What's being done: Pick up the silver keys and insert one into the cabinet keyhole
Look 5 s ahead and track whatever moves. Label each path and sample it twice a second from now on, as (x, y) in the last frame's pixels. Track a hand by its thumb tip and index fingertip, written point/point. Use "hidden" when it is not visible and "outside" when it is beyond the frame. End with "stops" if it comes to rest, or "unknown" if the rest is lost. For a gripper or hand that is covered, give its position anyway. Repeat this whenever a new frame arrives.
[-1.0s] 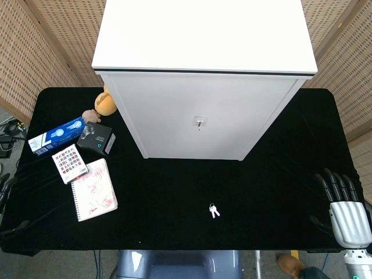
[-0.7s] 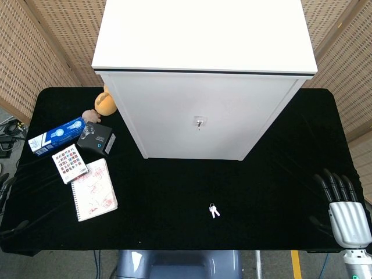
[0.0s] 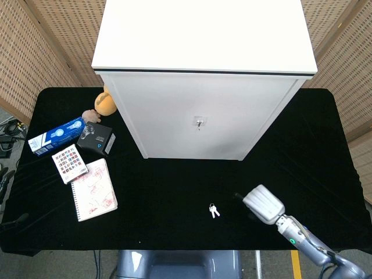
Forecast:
right robot hand: (249, 215)/(237, 195) (209, 213)/(199, 203) (209, 210)/(201, 203) (210, 208)/(206, 203) (210, 208)/(208, 203) (211, 207)/(209, 203) (211, 206)/(209, 203) (210, 205)/(207, 202) (201, 201)/(196, 197) (195, 182)/(190, 178) (190, 149)/(186, 145)

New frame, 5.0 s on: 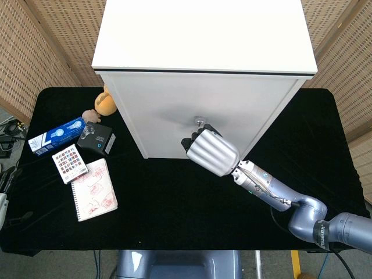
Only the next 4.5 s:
right robot hand: (190, 149)/(186, 145) (190, 140)/(186, 135) (185, 142)/(181, 137) (188, 138)/(184, 134) (194, 138)/(189, 133) (196, 136)/(192, 132) (198, 136)/(194, 132) (199, 137)/(195, 133) (246, 163)/(242, 143) (292, 188)/(289, 154)

